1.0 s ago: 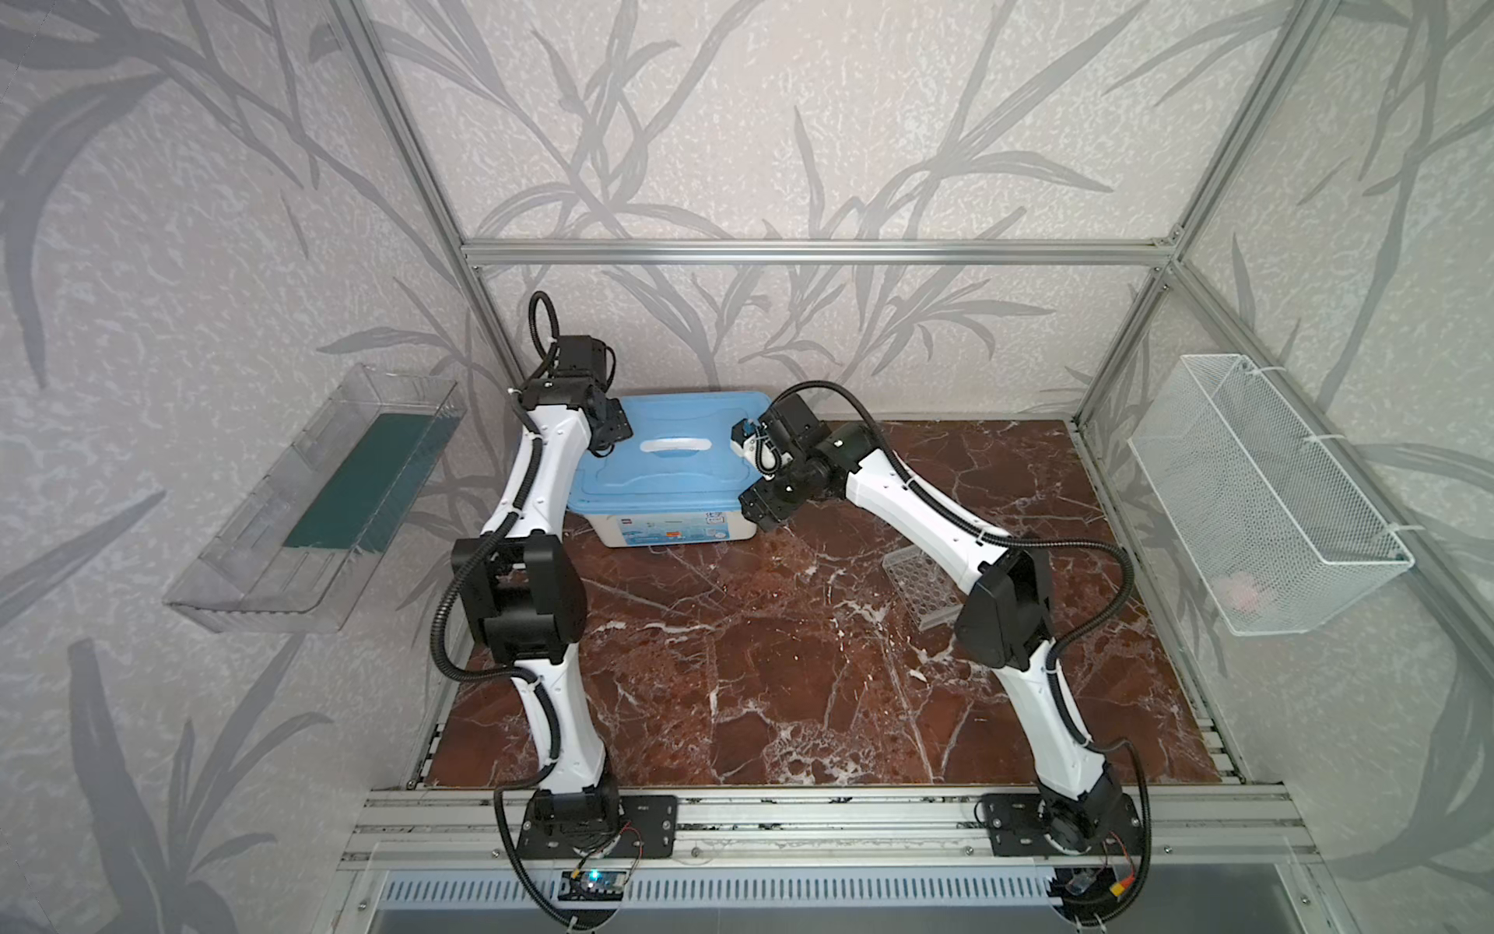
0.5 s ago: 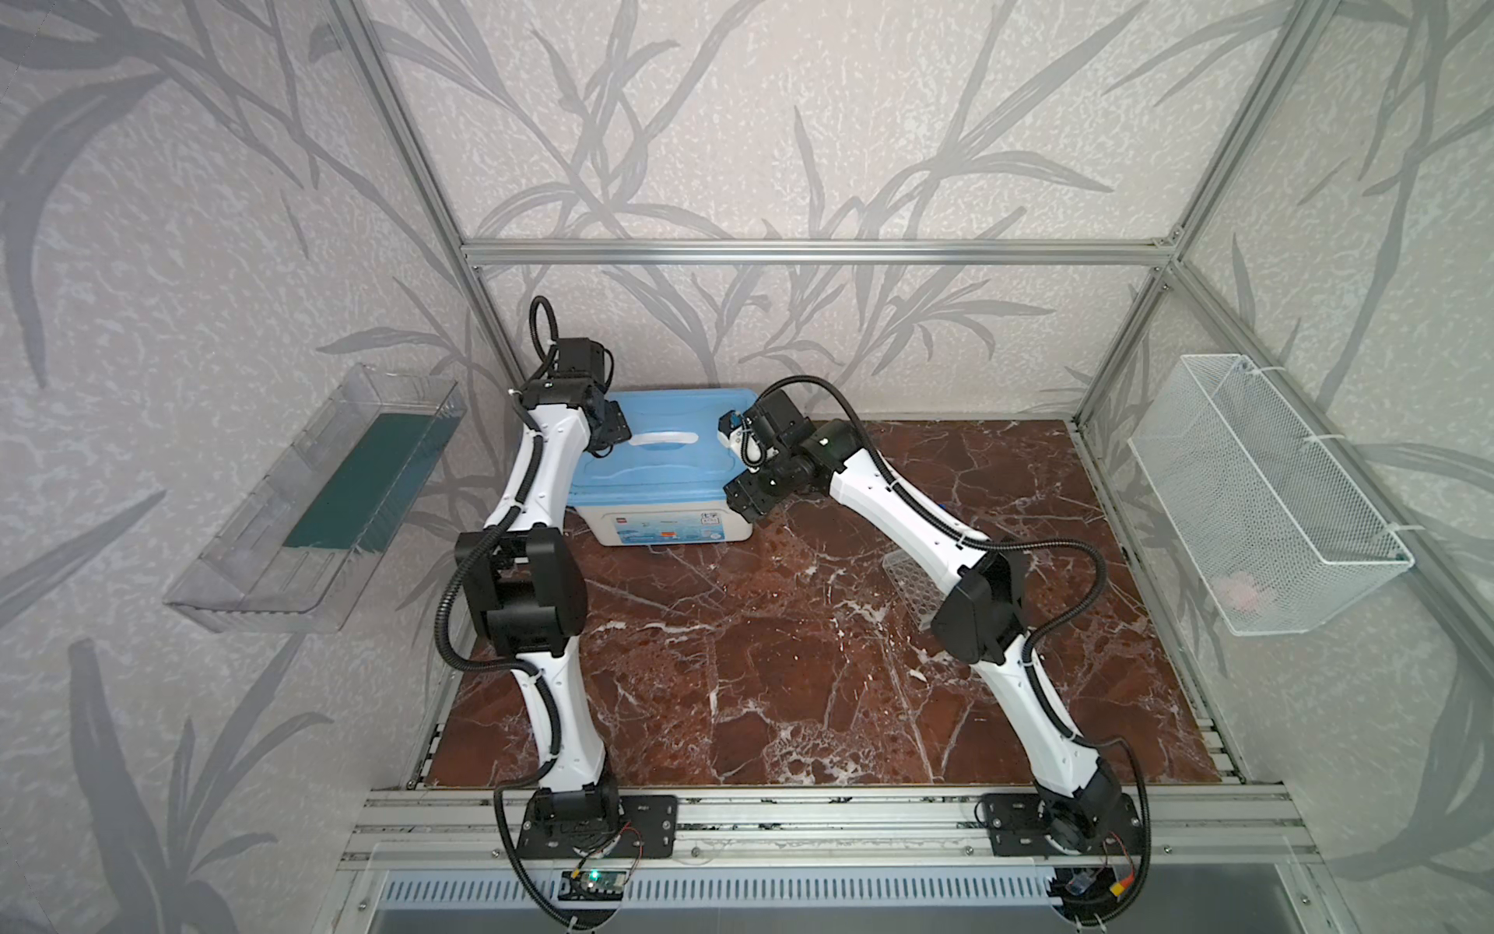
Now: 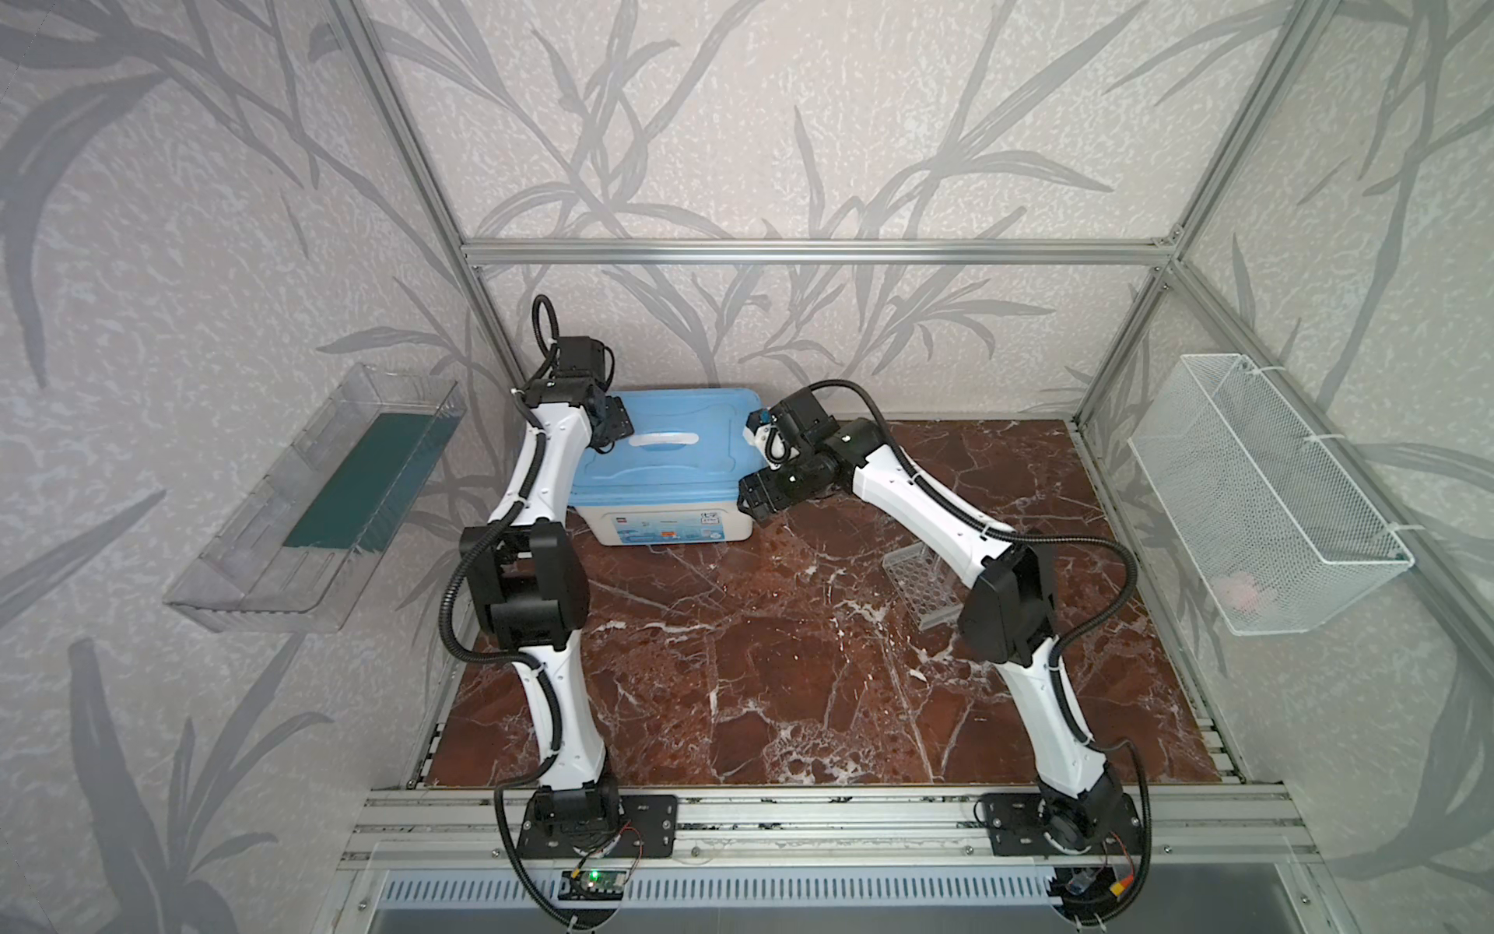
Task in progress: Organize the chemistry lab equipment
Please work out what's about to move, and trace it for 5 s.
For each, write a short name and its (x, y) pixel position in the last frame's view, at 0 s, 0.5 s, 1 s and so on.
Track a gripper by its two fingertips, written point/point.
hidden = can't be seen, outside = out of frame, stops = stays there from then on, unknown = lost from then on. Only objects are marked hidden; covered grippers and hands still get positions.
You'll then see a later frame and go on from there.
white storage box with blue lid: (665, 465) (665, 465) (697, 465) (733, 463) (740, 462) stops
robot's left gripper: (566, 445)/(613, 429) (570, 444)/(615, 428) (604, 444)/(649, 430) (647, 443)/(694, 429) (640, 439)/(686, 419) (609, 462)/(657, 438) (633, 452)/(662, 436) (643, 442)/(670, 437) stops
robot's right gripper: (740, 505)/(781, 488) (731, 442)/(770, 436) (770, 466)/(797, 463) (817, 458)/(844, 456) (816, 458)/(843, 455) (814, 459)/(841, 455) (813, 459)/(840, 455) (815, 459)/(841, 455) (802, 442)/(849, 442) (803, 444)/(844, 449) (814, 440)/(857, 442)

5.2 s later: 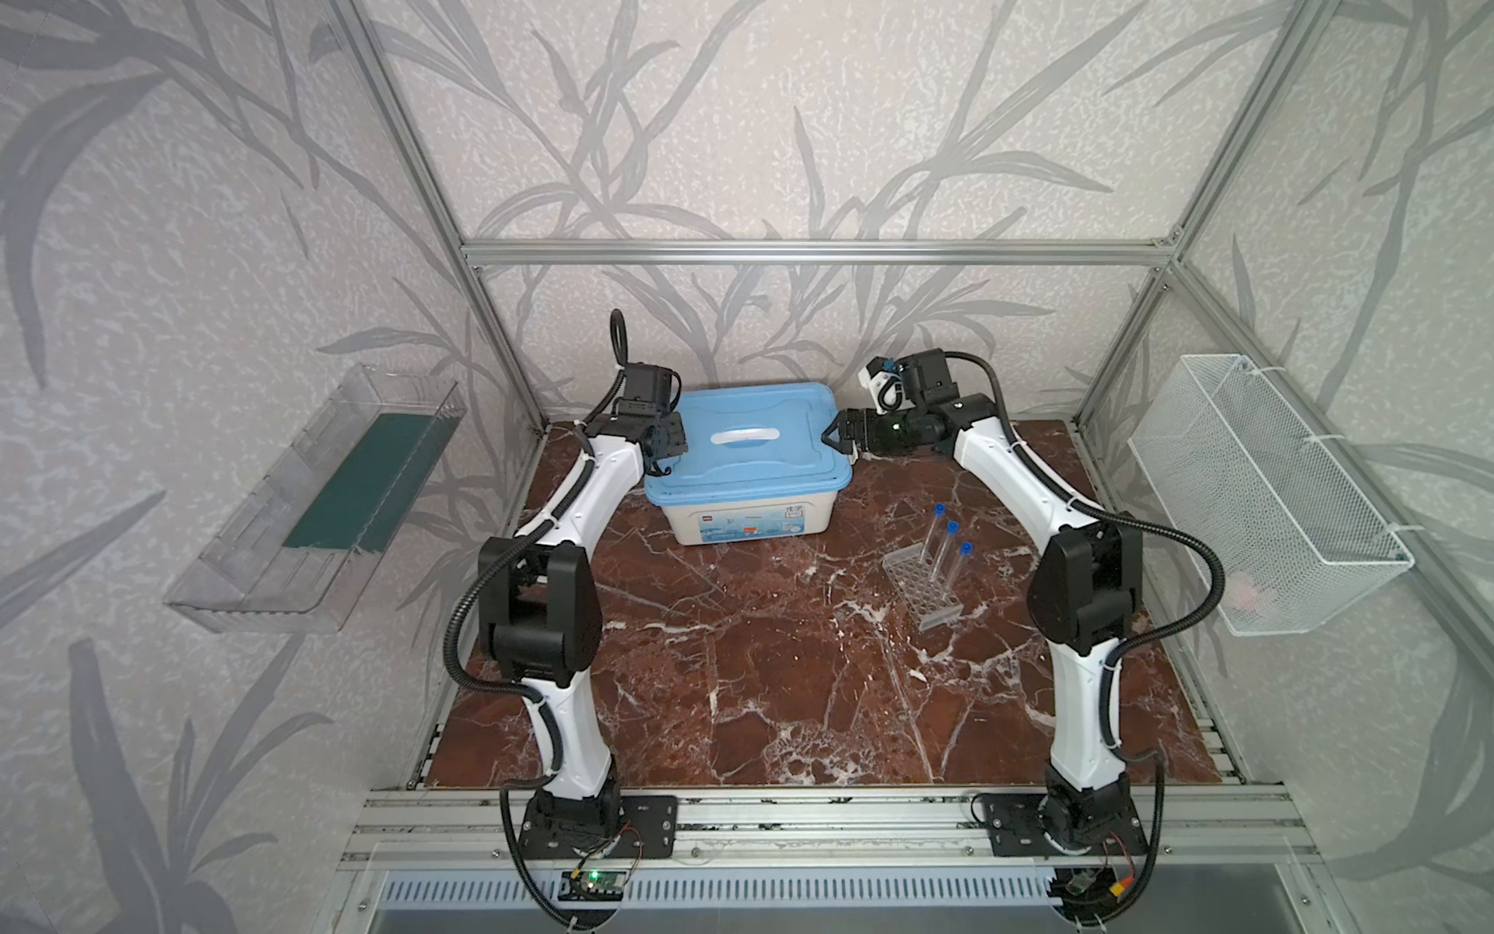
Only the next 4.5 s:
robot's left gripper: (647, 442)/(672, 437) (646, 443)/(672, 437) (647, 443)/(673, 437) (647, 446)/(680, 438) (613, 444)/(669, 426) (590, 549)/(651, 528) (560, 577)/(620, 559) (568, 552)/(626, 538) (586, 553)/(642, 544) (587, 551)/(643, 542)
robot's right gripper: (824, 437)/(867, 440) (808, 449)/(840, 460) (805, 454)/(841, 451) (805, 459)/(847, 447) (861, 448)/(917, 433) (999, 547)/(1062, 559) (1007, 566)/(1066, 583) (988, 543)/(1044, 552) (965, 558)/(1022, 557) (962, 547)/(1020, 544)

